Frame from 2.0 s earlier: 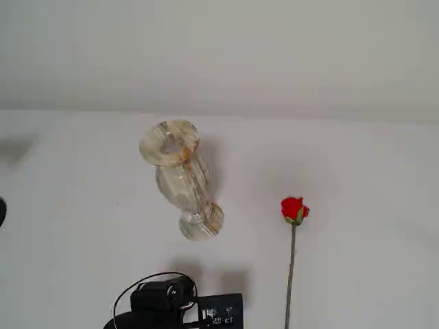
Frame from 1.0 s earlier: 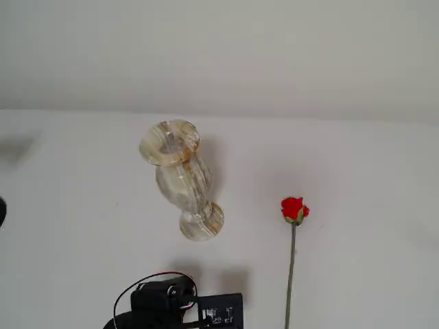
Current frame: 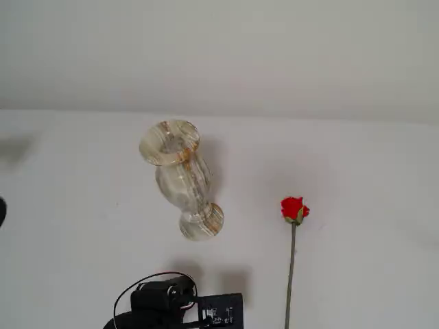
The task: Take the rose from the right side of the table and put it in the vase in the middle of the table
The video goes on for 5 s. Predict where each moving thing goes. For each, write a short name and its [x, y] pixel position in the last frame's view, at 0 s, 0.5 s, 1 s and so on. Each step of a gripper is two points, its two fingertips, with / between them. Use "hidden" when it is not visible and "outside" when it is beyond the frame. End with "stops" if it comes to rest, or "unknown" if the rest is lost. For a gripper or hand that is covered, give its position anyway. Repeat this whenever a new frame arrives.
red rose with stem: [292, 258] [292, 258] [292, 258] [292, 258] [292, 258] [292, 258] [292, 258] [292, 258] [288, 259] [279, 262] [279, 260]
black robot gripper: [185, 280]/[187, 285] [184, 278]/[185, 284] [197, 259]/[199, 270] [221, 214]/[219, 241] [307, 185]/[269, 221] [329, 191]/[283, 218] [320, 215]/[269, 235] [312, 219]/[266, 237] [299, 226]/[266, 240] [270, 233]/[261, 241] [271, 233]/[261, 241]

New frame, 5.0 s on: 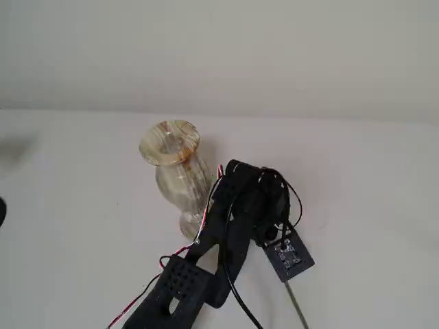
red rose with stem: [279, 260] [291, 234] [228, 133] [81, 62] [91, 63] [126, 84] [162, 105] [176, 114] stops
black robot gripper: [271, 233]/[261, 241] [285, 195]/[275, 202] [222, 97]/[214, 107] [63, 37]/[57, 54] [75, 30]/[67, 50] [121, 29]/[102, 68] [167, 28]/[137, 85] [112, 32]/[101, 99] [38, 103]/[51, 147] [68, 206]/[81, 227] [119, 258]/[127, 271]

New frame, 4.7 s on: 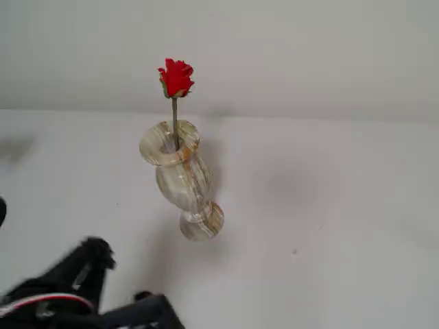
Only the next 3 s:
black robot gripper: [98, 244]/[108, 260] [133, 267]/[139, 279] [169, 290]/[171, 297] [176, 295]/[178, 301] stops

